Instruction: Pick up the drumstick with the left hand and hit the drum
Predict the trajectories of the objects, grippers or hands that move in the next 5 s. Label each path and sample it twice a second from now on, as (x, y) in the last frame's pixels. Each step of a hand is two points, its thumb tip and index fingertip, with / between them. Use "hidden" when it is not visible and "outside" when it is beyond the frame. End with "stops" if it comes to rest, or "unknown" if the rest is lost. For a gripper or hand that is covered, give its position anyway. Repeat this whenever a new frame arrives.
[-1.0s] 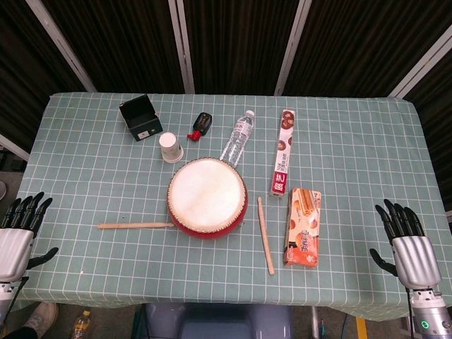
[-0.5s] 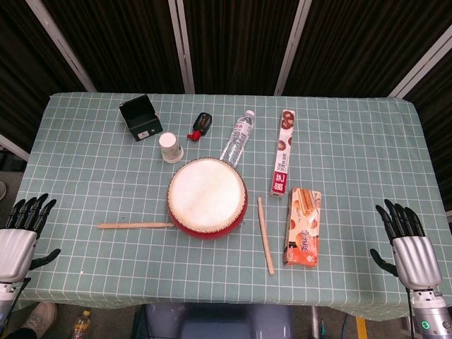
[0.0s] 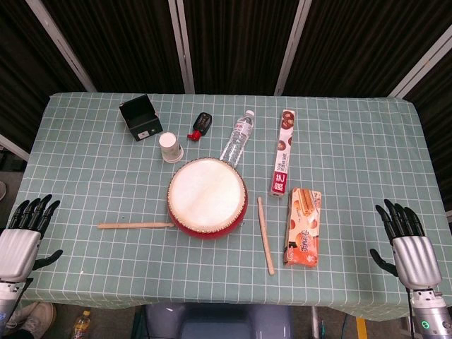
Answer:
wooden drumstick: (136, 225) (136, 225) (136, 225) (136, 225) (136, 225) (136, 225) (136, 225) (136, 227) (139, 223) (146, 212) (167, 189)
left robot hand: (62, 251)/(59, 201) (64, 251)/(62, 201) (81, 238)/(81, 197) (105, 228)/(104, 218) (112, 228)/(113, 217) (119, 229)/(120, 221) (120, 228)/(121, 220) (120, 230)/(121, 222) (121, 223)/(122, 216) (125, 211)/(126, 204) (146, 191)/(146, 184)

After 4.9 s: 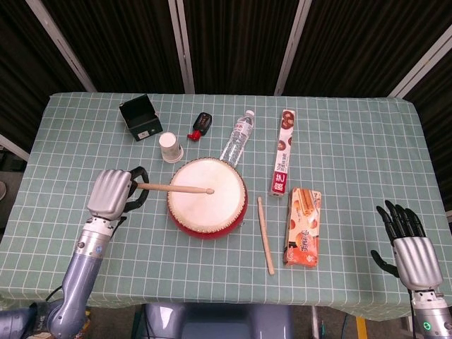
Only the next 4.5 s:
wooden drumstick: (168, 188) (165, 196) (170, 176) (172, 175) (149, 199) (153, 217) (146, 232) (151, 235) (155, 236) (155, 237)
left robot hand: (146, 189)/(147, 182) (143, 198)/(144, 191) (148, 178)/(148, 172) (150, 176)/(150, 169) (129, 202)/(129, 195) (133, 213)/(133, 206) (126, 228)/(129, 222) (132, 232)/(134, 225) (132, 242)/(138, 220) (116, 242)/(124, 198)

